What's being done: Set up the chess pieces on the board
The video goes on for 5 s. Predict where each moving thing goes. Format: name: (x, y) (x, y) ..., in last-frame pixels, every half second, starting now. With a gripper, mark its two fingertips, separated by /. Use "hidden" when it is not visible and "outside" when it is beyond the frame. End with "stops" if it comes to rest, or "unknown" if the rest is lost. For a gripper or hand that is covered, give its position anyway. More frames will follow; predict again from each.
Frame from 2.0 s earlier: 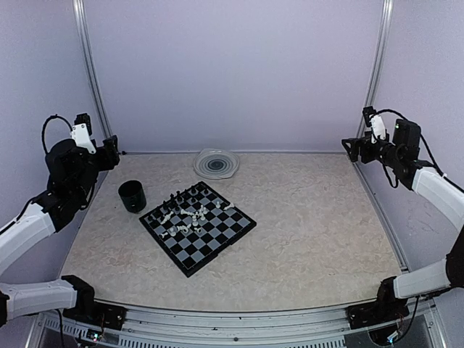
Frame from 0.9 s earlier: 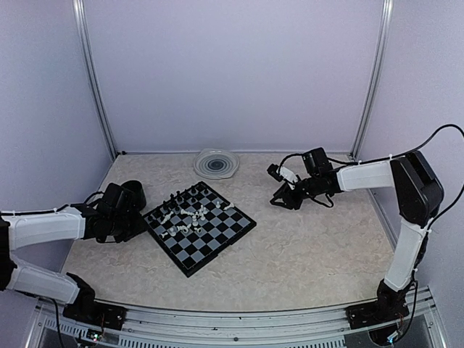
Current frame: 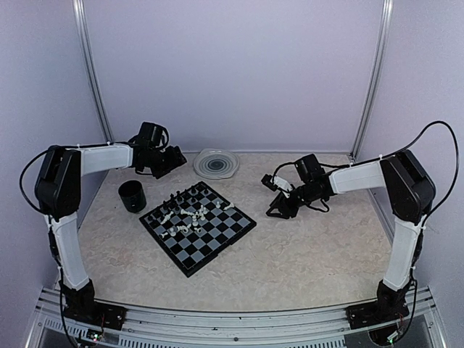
black and grey chessboard: (197, 227) (198, 227) (199, 228) (207, 234) (212, 243) (215, 251) stops
white pawn: (218, 204) (219, 205) (220, 206) (230, 217) (239, 230) (244, 242) stops
white pawn: (205, 210) (206, 211) (207, 212) (215, 220) (223, 231) (227, 241) stops
white pawn: (202, 208) (203, 208) (204, 210) (213, 217) (222, 227) (225, 238) stops
white pawn: (200, 212) (200, 212) (202, 213) (210, 221) (218, 231) (220, 241) stops
white pawn: (202, 217) (203, 217) (204, 218) (211, 227) (218, 237) (220, 247) stops
white king: (194, 221) (195, 222) (196, 223) (202, 230) (207, 239) (209, 247) stops
white bishop: (229, 207) (229, 207) (231, 208) (238, 217) (248, 231) (252, 246) stops
white queen: (186, 212) (187, 212) (188, 213) (197, 218) (206, 226) (209, 234) (208, 234) (207, 235) (205, 236) (203, 239) (201, 242)
robot's left gripper: (169, 170)/(185, 161) (175, 188)/(189, 179) (187, 191)/(200, 182) (203, 196)/(215, 188) (218, 202)/(230, 195) (231, 209)/(243, 203) (224, 176)/(238, 172) (180, 142)/(198, 141) (173, 137)/(191, 135) stops
robot's right gripper: (267, 214)/(271, 207) (266, 221)/(269, 214) (266, 221)/(269, 214) (271, 212)/(275, 203) (282, 206)/(286, 198) (282, 207)/(286, 199) (282, 206)/(286, 197) (254, 220)/(254, 210) (247, 244)/(245, 234) (244, 246)/(243, 241) (241, 243)/(241, 242)

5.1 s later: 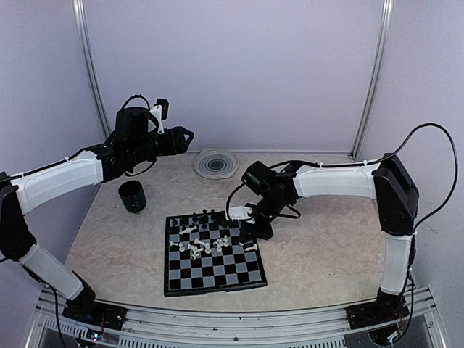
white pawn: (242, 242) (254, 266) stops
white pawn: (226, 242) (226, 242) (226, 242) hidden (226, 242) (226, 242) (228, 242) (232, 243) (242, 260) (243, 267) (242, 267)
robot's right gripper: (242, 241)/(242, 240) (255, 265)/(254, 264) (253, 264)/(253, 263) (252, 265)/(250, 258) (229, 244)/(228, 237) (227, 243)/(226, 238) (229, 246)/(228, 242) (233, 244)/(233, 242) (245, 262)/(245, 260) (245, 268)/(244, 266) (243, 268)/(242, 264)

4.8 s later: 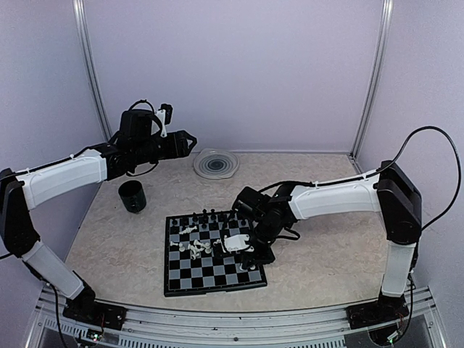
white pawn: hidden hidden hidden (225, 239) (229, 240) (235, 250) (233, 267) stops
robot's right gripper: (244, 268)/(243, 265) (243, 269)/(241, 262) (229, 246)/(229, 240) (227, 239)/(227, 232) (226, 239)/(226, 237) (234, 253)/(234, 251) (232, 268)/(231, 266) (229, 268)/(228, 264) (229, 269)/(228, 263) (223, 239)/(222, 231) (221, 241)/(221, 235)

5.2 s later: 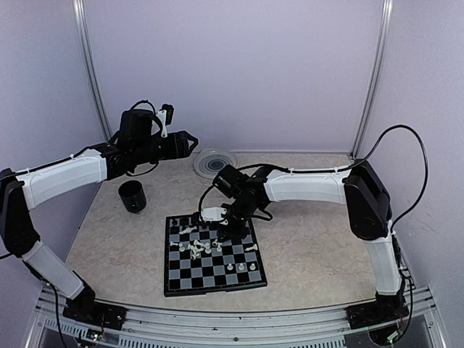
white pawn: (220, 241) (219, 241) (225, 235) (222, 268) stops
white pawn: (219, 248) (219, 248) (219, 248) hidden hidden hidden (219, 248) (217, 250) (212, 257) (207, 263) (208, 268)
robot's right gripper: (220, 241)/(220, 236) (219, 242)/(219, 240) (225, 234)/(225, 232) (222, 269)/(221, 268) (219, 268)/(219, 266) (213, 258)/(212, 252) (218, 241)/(218, 234) (221, 247)/(221, 244) (221, 244)/(220, 243) (209, 262)/(209, 260) (209, 269)/(209, 267)

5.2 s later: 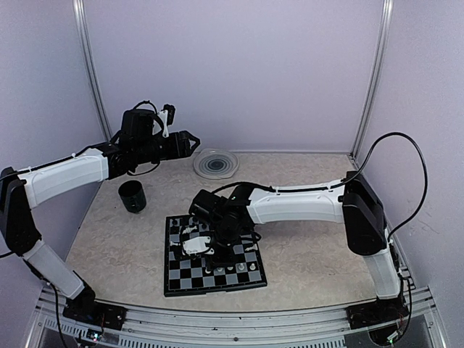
white queen: hidden hidden (201, 243) hidden hidden hidden hidden (201, 239) (202, 235) stops
robot's right gripper: (210, 270)/(209, 268) (210, 269)/(208, 262) (208, 257)/(207, 252) (205, 257)/(205, 257) (204, 262)/(204, 261) (205, 265)/(205, 264) (206, 249)/(205, 240) (210, 243)/(209, 233) (208, 245)/(208, 237) (207, 247)/(207, 239) (208, 249)/(208, 245)

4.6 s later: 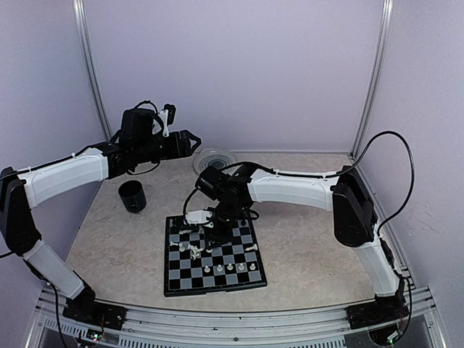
white king: (209, 248) (209, 248) (217, 250) (218, 275) stops
white bishop: (252, 248) (252, 248) (252, 248) (252, 248) hidden hidden (252, 248) (252, 248) (251, 248) (255, 223) (258, 204)
robot's left gripper: (183, 145)/(200, 141) (183, 145)/(200, 142) (183, 147)/(201, 143) (184, 147)/(201, 144) (183, 147)/(201, 144) (183, 147)/(201, 144) (183, 147)/(201, 144) (184, 148)/(202, 144) (184, 148)/(202, 144) (189, 150)/(206, 148) (229, 179)/(239, 177)
robot's right gripper: (208, 249)/(207, 241) (208, 248)/(208, 245) (216, 250)/(216, 247) (218, 276)/(217, 272) (218, 281)/(217, 277) (219, 282)/(216, 273) (224, 254)/(221, 243) (255, 252)/(254, 241) (254, 251)/(253, 243) (251, 228)/(251, 223) (260, 211)/(260, 206)

